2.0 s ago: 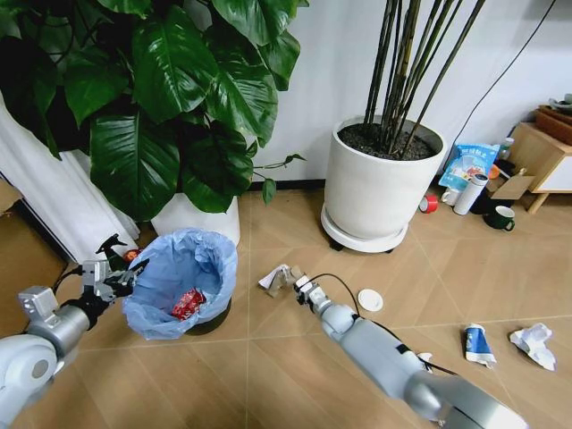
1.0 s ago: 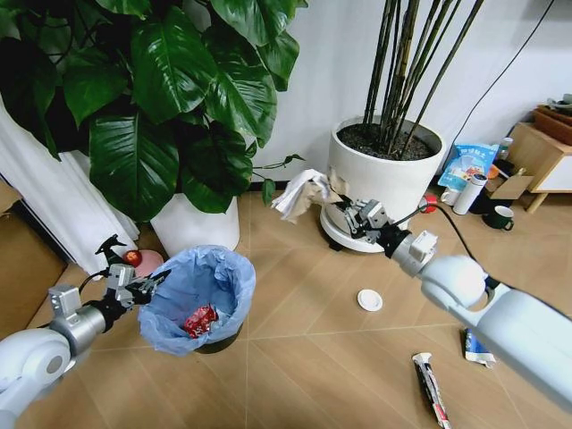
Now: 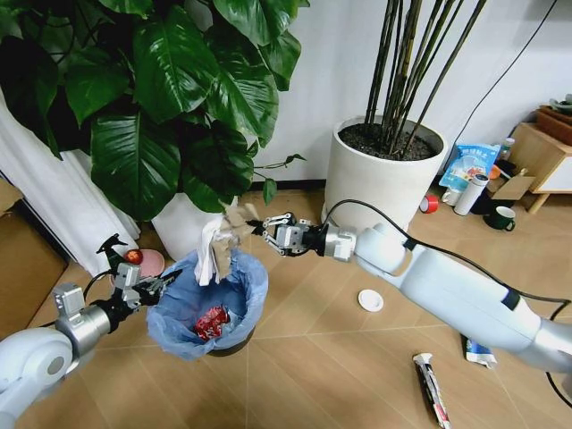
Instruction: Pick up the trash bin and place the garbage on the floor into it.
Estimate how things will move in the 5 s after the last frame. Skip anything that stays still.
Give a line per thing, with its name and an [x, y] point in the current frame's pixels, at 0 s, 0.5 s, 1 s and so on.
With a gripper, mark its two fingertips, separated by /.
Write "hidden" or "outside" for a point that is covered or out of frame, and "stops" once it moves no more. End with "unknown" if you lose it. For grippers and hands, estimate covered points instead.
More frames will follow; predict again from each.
trash bin with blue liner: [207, 302] [207, 302] [209, 300] [206, 298] [204, 295] [199, 292] [196, 292] [196, 293] [198, 295] [201, 299] [205, 302]
red wrapper: [211, 323] [212, 322] [214, 323] [210, 322] [207, 321] [202, 318] [199, 317] [199, 318] [201, 320] [204, 324] [208, 328]
crumpled brown and white paper: [223, 243] [220, 260] [205, 284] [205, 290] [206, 295] [203, 297] [200, 296] [201, 297] [203, 300] [206, 303] [209, 306]
long black and white carton: [432, 391] [432, 391] [432, 391] [432, 391] [432, 391] [432, 391] [432, 391] [432, 391] [428, 374] [422, 347] [416, 320]
robot's left gripper: [179, 273]/[179, 273] [179, 272]/[179, 272] [181, 271]/[181, 271] [181, 271]/[181, 271] [178, 266]/[178, 266] [166, 265]/[166, 265] [163, 263]/[164, 263] [164, 265]/[164, 265] [162, 265]/[163, 265] [163, 266]/[163, 266] [171, 271]/[171, 271]
robot's right gripper: [244, 227]/[244, 227] [234, 242]/[234, 242] [231, 239]/[235, 257] [270, 207]/[259, 243] [375, 235]/[347, 246] [430, 306]/[396, 308] [464, 369]/[427, 365] [465, 394]/[429, 390] [450, 393]/[425, 390] [441, 396]/[436, 396] [424, 346]/[423, 346]

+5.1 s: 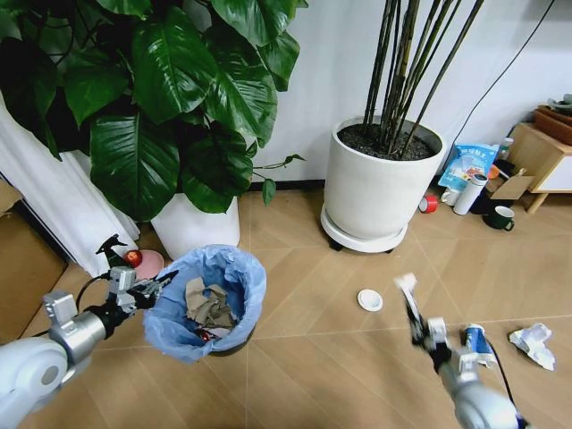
trash bin with blue liner: [206, 303] [212, 300] [218, 297] [223, 294] [222, 293] stops
red wrapper: [208, 329] [215, 326] [222, 324] [228, 322] [226, 321] [225, 320] [224, 318] [225, 314] hidden hidden hidden
crumpled brown and white paper: [209, 307] [217, 304] [226, 301] [232, 299] [231, 298] [229, 297] [228, 295] stops
long black and white carton: [415, 315] [345, 288] [276, 262] [221, 242] [226, 248] [232, 253] [238, 259] [246, 270] [244, 284] [240, 300] [237, 311]
robot's left gripper: [176, 274]/[176, 275] [196, 280]/[196, 280] [199, 270]/[200, 270] [198, 267]/[198, 267] [195, 265]/[195, 265] stops
robot's right gripper: [404, 305]/[403, 305] [310, 227]/[309, 227] [240, 222]/[240, 222] [216, 246]/[216, 246] [231, 241]/[221, 258] [227, 239]/[208, 270] [232, 228]/[212, 258] [238, 245]/[218, 278] [236, 244]/[228, 288] [246, 233]/[240, 276] [330, 213]/[304, 228]

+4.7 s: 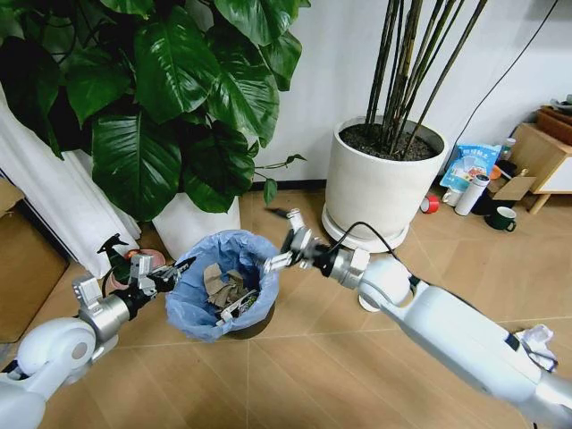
white round lid: [370, 300] [370, 300] [370, 300] [370, 300] [370, 300] [368, 300] [367, 301] [366, 303] [366, 284] [336, 233] [279, 205]
robot's right gripper: [258, 217]/[242, 258] [358, 245]/[332, 254] [385, 284]/[360, 291] [371, 292]/[347, 297] [364, 294]/[341, 297] [361, 300]/[343, 302] [357, 304]/[352, 305] [356, 308]/[356, 308] [356, 277]/[356, 277] [336, 247]/[336, 247] [267, 215]/[267, 215]

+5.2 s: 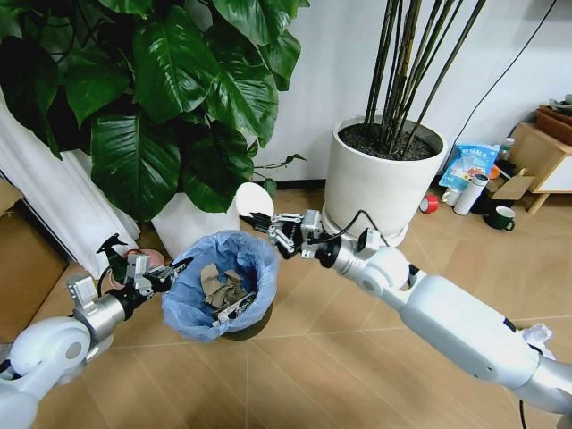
trash bin with blue liner: [221, 286] [222, 285] [224, 285] [224, 284] [222, 284] [219, 282] [217, 282] [212, 282] [207, 281] [204, 281] [200, 282]
red wrapper: hidden hidden hidden [223, 312] [222, 311] [219, 310] [217, 309] [214, 309] [210, 309] [207, 309] [205, 310]
crumpled brown and white paper: [223, 289] [224, 289] [225, 289] [226, 288] [225, 287] [222, 284] [219, 283] [216, 284] [211, 284] [208, 284] [204, 285]
long black and white carton: [234, 309] [236, 309] [237, 309] [238, 308] [238, 307] [236, 305] [234, 305] [231, 304] [227, 304] [224, 303] [221, 304]
white round lid: [254, 203] [245, 227] [235, 252] [234, 267] [245, 278] [247, 281] [245, 280] [242, 279] [237, 277] [233, 275] [229, 276]
robot's left gripper: [190, 260]/[190, 260] [190, 258]/[190, 258] [192, 257]/[192, 257] [194, 259]/[194, 259] [191, 260]/[191, 260] [186, 254]/[186, 254] [184, 254]/[184, 254] [180, 257]/[180, 257] [173, 259]/[173, 259] [165, 257]/[166, 257] [163, 262]/[163, 262]
robot's right gripper: [245, 218]/[245, 218] [231, 246]/[231, 247] [228, 267]/[227, 270] [233, 256]/[221, 279] [262, 219]/[241, 247] [402, 232]/[374, 239] [464, 299]/[431, 297] [457, 309]/[424, 306] [460, 290]/[426, 289] [472, 277]/[434, 278] [468, 279]/[430, 280]

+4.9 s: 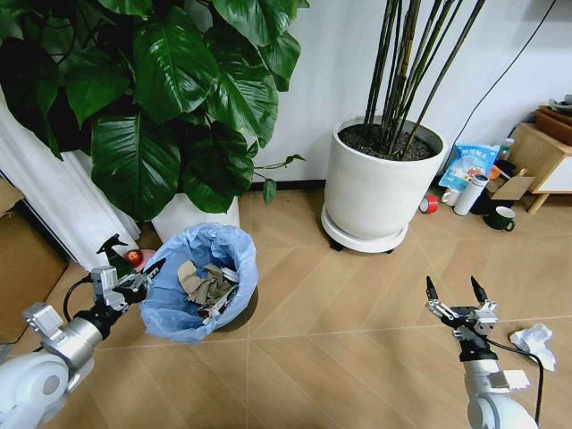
crushed blue paper cup: hidden hidden [465, 346] [454, 347] [429, 348] [400, 348] [377, 348] [379, 348] [379, 348] [380, 348] [383, 344]
crumpled white paper: [534, 345] [528, 345] [522, 345] [511, 346] [487, 347] [458, 347] [435, 348] stops
robot's right gripper: [468, 278]/[431, 279] [469, 280]/[431, 281] [469, 280]/[432, 280] [466, 280]/[429, 280] [465, 280]/[428, 281] [465, 281]/[428, 281] [442, 292]/[409, 290] [408, 332]/[379, 327] [396, 342]/[372, 336] [386, 341]/[376, 338] [383, 343]/[383, 343]

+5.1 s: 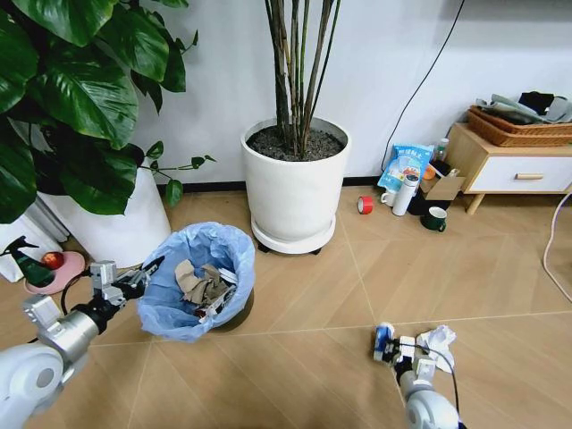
trash bin with blue liner: [197, 282] [220, 297] [233, 284] [240, 277] [234, 280] stops
red wrapper: [201, 309] [219, 324] [232, 312] [240, 304] hidden hidden hidden hidden hidden hidden hidden
crumpled brown and white paper: [201, 284] [223, 299] [237, 287] [245, 280] [238, 283] stops
long black and white carton: [218, 303] [236, 321] [248, 307] [254, 299] [248, 304] stops
white round lid: [227, 277] [248, 296] [260, 285] [267, 279] [260, 284] [256, 287] [256, 286] [255, 284] [254, 282] [255, 284] [258, 286]
crushed blue paper cup: [384, 343] [349, 244] [289, 240] [249, 247] [236, 278] [229, 295] stops
crumpled white paper: [437, 348] hidden hidden hidden hidden hidden hidden [437, 348] [438, 347] [423, 306] [347, 223]
robot's left gripper: [161, 260]/[161, 260] [193, 271]/[193, 271] [207, 255]/[207, 255] [213, 252]/[213, 252] [207, 254]/[207, 254] [198, 256]/[198, 256] [197, 254]/[197, 254] [197, 254]/[197, 254] [195, 253]/[195, 253] [196, 254]/[196, 254] [200, 256]/[200, 256]
robot's right gripper: [385, 340]/[385, 340] [344, 228]/[344, 228] [286, 214]/[286, 214] [256, 238]/[253, 243] [288, 217]/[272, 231] [430, 285]/[400, 283] [456, 330]/[424, 323] [447, 329]/[424, 323] [438, 327]/[431, 325] [434, 312]/[434, 312] [343, 192]/[343, 192]

